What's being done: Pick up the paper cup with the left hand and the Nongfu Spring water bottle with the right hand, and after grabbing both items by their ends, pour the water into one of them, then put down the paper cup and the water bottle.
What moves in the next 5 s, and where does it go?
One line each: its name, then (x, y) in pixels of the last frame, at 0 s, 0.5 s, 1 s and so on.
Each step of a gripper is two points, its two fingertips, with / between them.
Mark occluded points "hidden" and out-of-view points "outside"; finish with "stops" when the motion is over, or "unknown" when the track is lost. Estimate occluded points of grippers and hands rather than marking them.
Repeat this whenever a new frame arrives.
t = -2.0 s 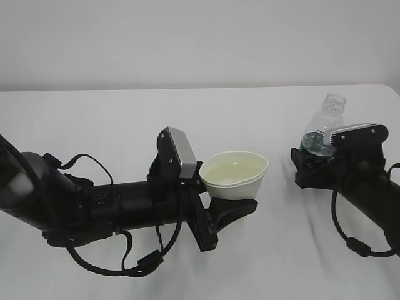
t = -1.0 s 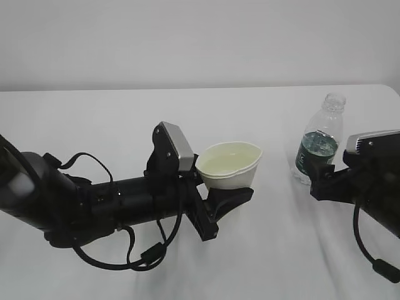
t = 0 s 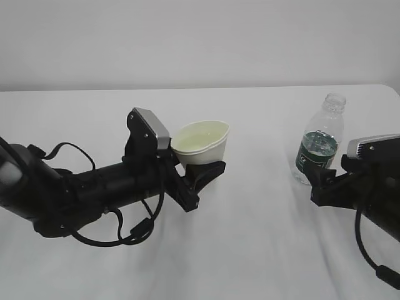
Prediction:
white paper cup: (201, 149) (176, 137) (155, 128) (130, 120) (103, 114) (75, 108) (48, 103) (42, 112) (45, 130) (47, 136) (49, 138)
robot's left gripper: (207, 151)/(222, 166) (181, 138)/(196, 151) (162, 131)/(178, 142) (137, 123)/(152, 132) (112, 117)/(128, 124) (83, 111)/(101, 116) (52, 107)/(72, 109) (42, 112)/(61, 114) (47, 135)/(66, 137) (47, 140)/(66, 141) (48, 142)/(75, 146)

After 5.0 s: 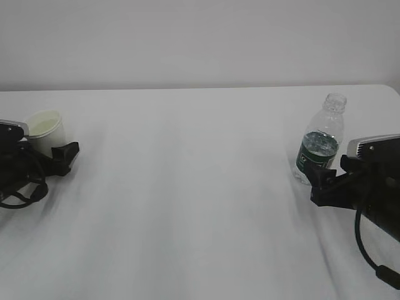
robot's left gripper: (48, 142)/(75, 146) (43, 147)/(71, 150) (31, 147)/(60, 150) (16, 149)/(47, 152) outside/(33, 146) outside/(30, 141) outside/(17, 121) outside/(3, 98) outside outside outside
robot's right gripper: (307, 169)/(340, 163) (307, 169)/(340, 163) (307, 169)/(340, 163) (307, 169)/(340, 163) (310, 172)/(343, 166) (316, 159)/(350, 153) (322, 143)/(358, 136) (327, 136)/(365, 129) (338, 129)/(378, 121) (352, 125)/(393, 117) (369, 115)/outside

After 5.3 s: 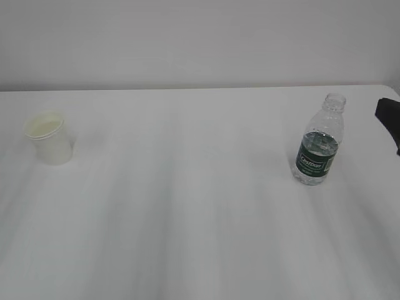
robot's right gripper: (379, 109)/outside outside outside outside outside outside outside stops

